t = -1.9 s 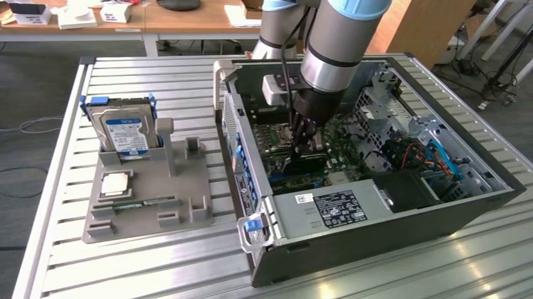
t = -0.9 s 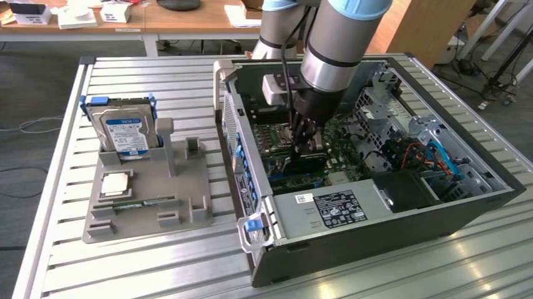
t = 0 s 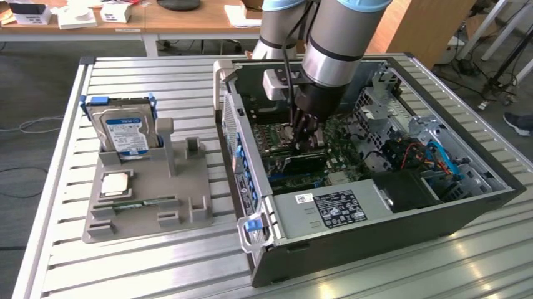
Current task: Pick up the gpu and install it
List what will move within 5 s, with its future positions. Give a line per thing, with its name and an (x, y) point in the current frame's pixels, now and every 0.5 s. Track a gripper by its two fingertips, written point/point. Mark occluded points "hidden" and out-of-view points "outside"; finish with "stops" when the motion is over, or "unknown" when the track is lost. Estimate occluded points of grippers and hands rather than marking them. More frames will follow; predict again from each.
gripper: (294, 150)/(294, 150) (294, 150)/(294, 150) (286, 151)/(286, 151) (279, 152)/(279, 152) (275, 152)/(275, 153) (267, 153)/(267, 154) (266, 154)/(266, 154) stops

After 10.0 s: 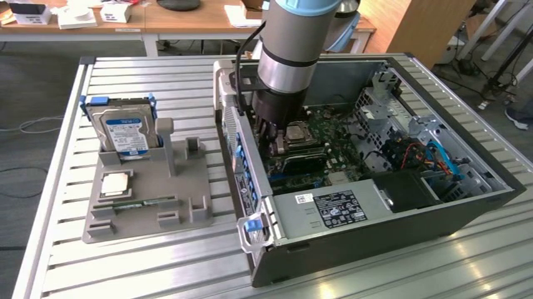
gripper: (262, 157)/(263, 157) (262, 157)/(263, 158) (262, 157)/(262, 158) (263, 157)/(263, 157) (263, 155)/(263, 155) (264, 152)/(264, 152) (265, 149)/(265, 149) (265, 147)/(265, 148) (265, 146)/(265, 146) (266, 143)/(266, 144) (267, 142)/(267, 142)

